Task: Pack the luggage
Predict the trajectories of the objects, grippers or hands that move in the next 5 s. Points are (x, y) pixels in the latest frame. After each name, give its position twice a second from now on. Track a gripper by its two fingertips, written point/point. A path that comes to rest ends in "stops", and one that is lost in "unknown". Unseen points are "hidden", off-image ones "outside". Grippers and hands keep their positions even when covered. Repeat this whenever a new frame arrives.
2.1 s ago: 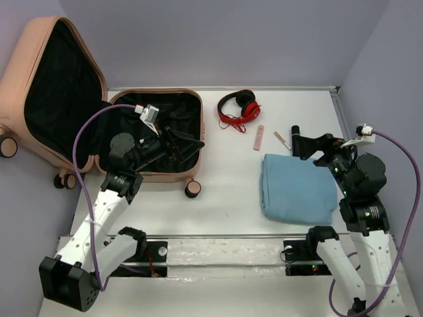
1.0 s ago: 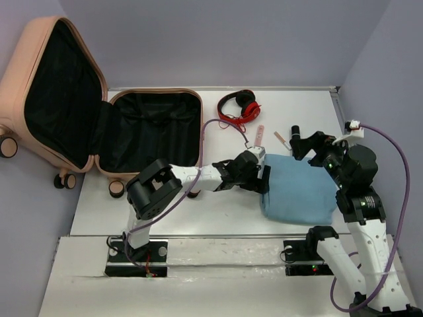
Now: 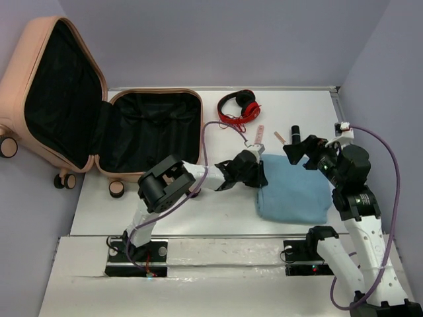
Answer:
folded blue towel: (295, 190) (253, 174) (252, 173) (249, 172) (248, 169) (241, 139) (201, 101) (161, 63) (165, 144) (163, 145) (168, 145)
black spray bottle: (296, 141) (292, 138) (287, 137) (284, 136) (287, 137) stops
slim beige cosmetic tube: (283, 141) (277, 143) (274, 143) (274, 145) (278, 147) hidden hidden (272, 147) (273, 147) hidden (273, 147)
robot's left gripper: (263, 182)/(266, 182) (222, 171)/(225, 171) (222, 170)/(225, 170) (220, 169)/(224, 169) (221, 171)/(224, 171) (218, 125)/(221, 125) (156, 61)/(159, 59) (130, 44)/(132, 42) (135, 148)/(142, 139) (128, 139)/(145, 128) (153, 134)/(175, 130)
robot's right gripper: (284, 145)/(302, 148) (279, 171)/(296, 180) (271, 172)/(286, 182) (262, 174)/(268, 179) (262, 176)/(265, 177) (255, 132)/(257, 133) (204, 53)/(207, 54) (178, 65)/(180, 65) (173, 144)/(180, 143) (171, 129)/(188, 125) (237, 125)/(239, 125)

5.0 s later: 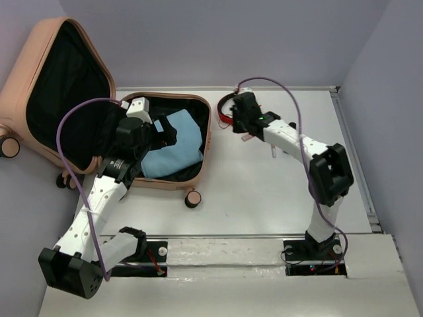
black spray bottle: (290, 138) (291, 138) (293, 138) (214, 116) (169, 136) (167, 135) stops
slim beige cosmetic tube: (273, 147) (273, 147) (274, 147) (274, 147) hidden (273, 147) hidden hidden (172, 131) stops
robot's left gripper: (153, 134)/(175, 131) (166, 151)/(187, 154) (169, 151)/(189, 155) (159, 133)/(180, 131) (156, 120)/(173, 111) (160, 123)/(179, 118) (153, 145)/(176, 145) stops
robot's right gripper: (237, 125)/(239, 125) (293, 133)/(310, 139) (292, 136)/(300, 138) (201, 108)/(210, 106) (207, 128)/(222, 127) (265, 148)/(279, 150) (272, 147)/(281, 148) (261, 129)/(262, 129) (198, 116)/(214, 115) (257, 132)/(273, 137) (256, 127)/(271, 132)

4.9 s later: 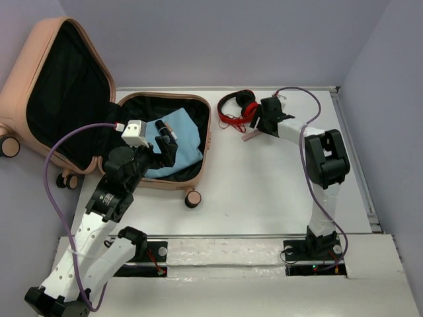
narrow pink box: (255, 133) (261, 137) (247, 136) (179, 134) (155, 167) stops
red and black headphones: (239, 108) (239, 108) (239, 108) (239, 108) (239, 108) (232, 107) (204, 101) (176, 95) (138, 120) (140, 125) (141, 125)
robot's left gripper: (152, 145)/(175, 146) (152, 145)/(175, 145) (151, 145)/(174, 145) (149, 144)/(172, 144) (149, 144)/(172, 144) (149, 144)/(172, 144) (150, 144)/(172, 144) (141, 144)/(164, 141) (109, 157)/(132, 147) (63, 175)/(84, 153) (47, 180)/(62, 161)
robot's right gripper: (256, 125)/(271, 131) (261, 132)/(269, 132) (271, 136)/(272, 136) (167, 124)/(184, 119) (236, 118)/(253, 125) (239, 111)/(249, 125) (243, 121)/(246, 125) (228, 85)/(231, 89) (153, 122)/(164, 123) (159, 125)/(177, 120) (188, 133)/(202, 129)

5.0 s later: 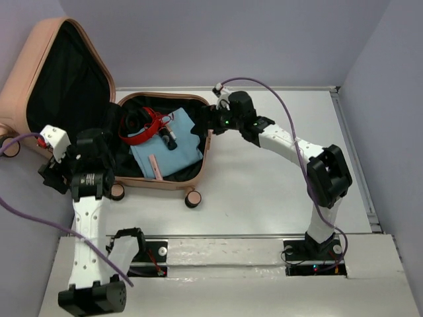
pink hard-shell suitcase: (101, 115) (100, 114) (100, 112) (99, 112) (99, 113) (99, 113) (104, 109) (135, 117) (159, 130) (183, 135) (198, 134)
robot's left gripper: (45, 180)/(59, 161) (38, 168)/(44, 160) (48, 154)/(48, 154) (41, 164)/(57, 145) (51, 154)/(68, 136) (48, 151)/(61, 137) (60, 138)/(60, 138) (111, 145)/(112, 145) (204, 143)/(222, 161) (134, 111)/(148, 106) (115, 142)/(119, 138)
robot's right gripper: (191, 131)/(205, 127) (195, 129)/(209, 128) (196, 126)/(205, 126) (197, 128)/(207, 127) (200, 141)/(210, 140) (200, 143)/(212, 142) (205, 138)/(209, 138) (204, 135)/(208, 136) (210, 137)/(214, 137) (241, 141)/(245, 142) (267, 129)/(267, 129)

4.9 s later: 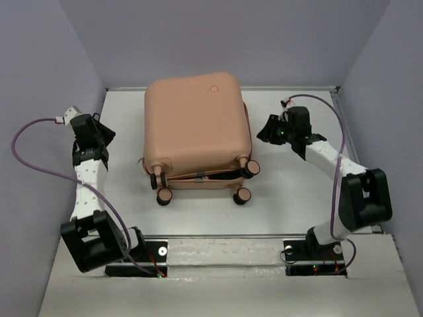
robot's left gripper: (105, 134)/(109, 130) (138, 157)/(142, 153) (165, 173)/(168, 171) (132, 121)/(140, 116) (132, 104)/(139, 100) (136, 111)/(140, 107) (141, 146)/(143, 143) (166, 171)/(169, 169) (171, 172)/(175, 170) (175, 174)/(179, 172) (175, 174)/(179, 173)
robot's right gripper: (258, 135)/(264, 136) (256, 133)/(256, 133) (233, 100)/(240, 101) (233, 80)/(238, 80) (260, 154)/(260, 154) (253, 162)/(253, 162) (248, 132)/(249, 132) (217, 70)/(231, 71) (240, 143)/(240, 143) (229, 193)/(237, 185) (226, 179)/(229, 176)

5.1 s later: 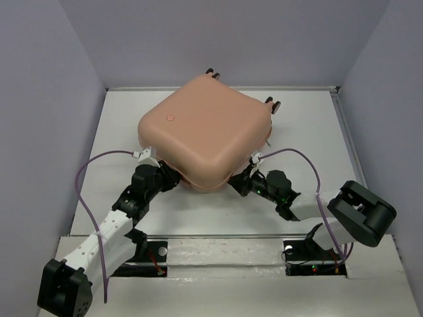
pink hard-shell suitcase: (206, 131) (214, 131) (241, 134) (241, 139) (239, 139) (222, 137) (206, 136) (200, 136) stops
robot's left gripper: (177, 175)/(181, 173) (189, 173)/(194, 173) (186, 163)/(194, 163) (152, 90)/(170, 84) (180, 99)/(192, 94) (171, 111)/(180, 104) (155, 114)/(169, 105) (164, 115)/(174, 114) (206, 190)/(212, 191) (209, 180)/(217, 181) (210, 179)/(217, 180)
robot's right gripper: (227, 177)/(227, 177) (222, 193)/(223, 193) (208, 193)/(209, 193) (233, 208)/(236, 207) (272, 179)/(272, 179) (273, 160)/(273, 160) (254, 131)/(263, 133) (258, 146)/(258, 146) (244, 186)/(249, 183) (241, 180)/(246, 177) (241, 179)/(242, 178)

